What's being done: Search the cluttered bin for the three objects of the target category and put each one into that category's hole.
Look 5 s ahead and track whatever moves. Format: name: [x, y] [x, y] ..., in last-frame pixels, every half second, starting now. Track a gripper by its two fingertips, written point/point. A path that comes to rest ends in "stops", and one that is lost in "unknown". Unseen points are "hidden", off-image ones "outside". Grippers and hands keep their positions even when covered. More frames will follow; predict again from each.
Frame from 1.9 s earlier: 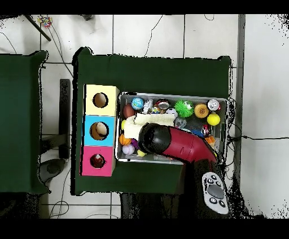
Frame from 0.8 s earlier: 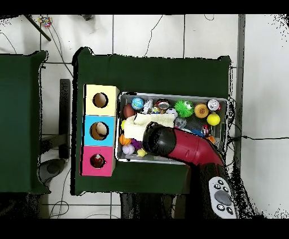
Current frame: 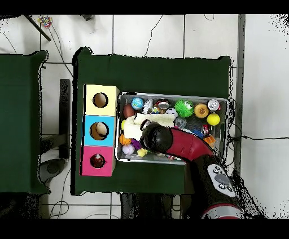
cream towel: [148, 126] [147, 127] [147, 127] [148, 128] [148, 128] [155, 131] [171, 137] [188, 144] [203, 153] [208, 149] [206, 146]
gripper: [151, 125]/[158, 130] [143, 131]/[150, 135] [143, 131]/[151, 136] [149, 135]/[149, 135] [150, 134]/[150, 134] [160, 138]/[160, 138] [184, 145]/[184, 145] [203, 153]/[203, 153] [215, 157]/[215, 157] [217, 153]/[217, 153] [218, 148]/[218, 148]

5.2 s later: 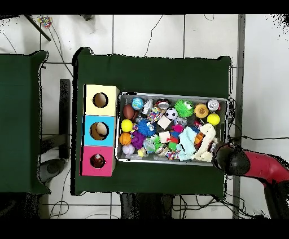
crumpled clear plastic: [150, 144] [150, 144] [150, 144] [150, 144] [150, 144] [143, 148] [134, 151] [133, 149] [137, 146] [139, 143] [139, 143]
gripper: [215, 145]/[217, 146] [211, 140]/[219, 143] [202, 130]/[211, 133] [185, 126]/[194, 128] [168, 138]/[177, 140] [155, 149]/[163, 151] [146, 154]/[154, 156] [143, 152]/[151, 154] [148, 148]/[156, 152] [149, 146]/[157, 150] [146, 145]/[153, 150]

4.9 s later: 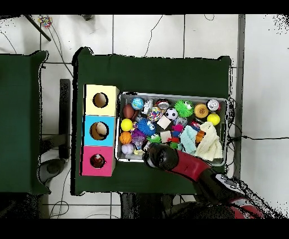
crumpled clear plastic: [139, 143] [138, 143] [137, 143] [137, 143] hidden hidden [163, 118] [190, 111] [196, 111] stops
gripper: [146, 145]/[153, 150] [145, 147]/[149, 150] [146, 147]/[146, 147] [149, 147]/[149, 147] [155, 143]/[155, 143] [168, 132]/[168, 132] [187, 117]/[187, 117] [203, 116]/[211, 120] [197, 124]/[205, 129] [179, 126]/[187, 131] [165, 134]/[173, 138]

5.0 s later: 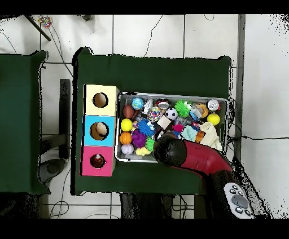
light blue cloth: [188, 142] [188, 142] [188, 142] [189, 142] [190, 142] [194, 141] [198, 140] [196, 140] [191, 141] stops
green spiky ball: [154, 143] [154, 143] [154, 141] [155, 140] [158, 139] [165, 135] [170, 130] [167, 131] [162, 133] stops
mini soccer ball: [171, 114] [171, 114] [171, 114] [171, 114] [171, 113] [172, 110] [171, 106] stops
wooden cube: hidden [166, 136] [166, 136] [167, 135] [169, 134] [176, 131] [182, 127] hidden hidden hidden hidden
gripper: [165, 134]/[173, 138] [152, 140]/[160, 143] [149, 142]/[156, 145] [153, 141]/[159, 143] [160, 140]/[160, 140] [173, 138]/[173, 138] [181, 127]/[182, 127] [176, 128]/[184, 131] [179, 127]/[187, 130] [182, 124]/[190, 127] [181, 123]/[189, 127]

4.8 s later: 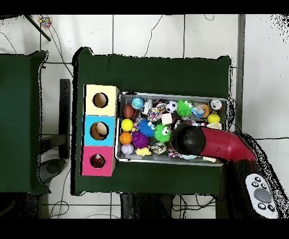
gripper: [182, 123]/[190, 127] [178, 125]/[186, 128] [176, 127]/[184, 130] [174, 133]/[182, 136] [172, 135]/[180, 139] [170, 137]/[178, 141] [166, 137]/[174, 141] [153, 145]/[161, 147] [138, 149]/[146, 151] [134, 147]/[142, 148] [144, 146]/[152, 147]

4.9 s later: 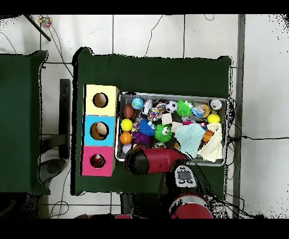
purple spiky ball: [142, 140] [143, 141] [144, 141] [144, 141] [145, 141] hidden hidden [148, 138] [149, 137] [151, 135] [152, 131]
small yellow toy: hidden hidden hidden hidden hidden hidden hidden [146, 152] [149, 151] [154, 147] [155, 144]
gripper: [142, 144]/[150, 145] [144, 148]/[152, 149] [144, 146]/[152, 148] [145, 147]/[152, 149] [145, 147]/[153, 150] [149, 147]/[151, 148] [150, 148]/[150, 148] [151, 149]/[151, 149] [156, 145]/[156, 145] [159, 142]/[159, 142] [160, 139]/[160, 139]

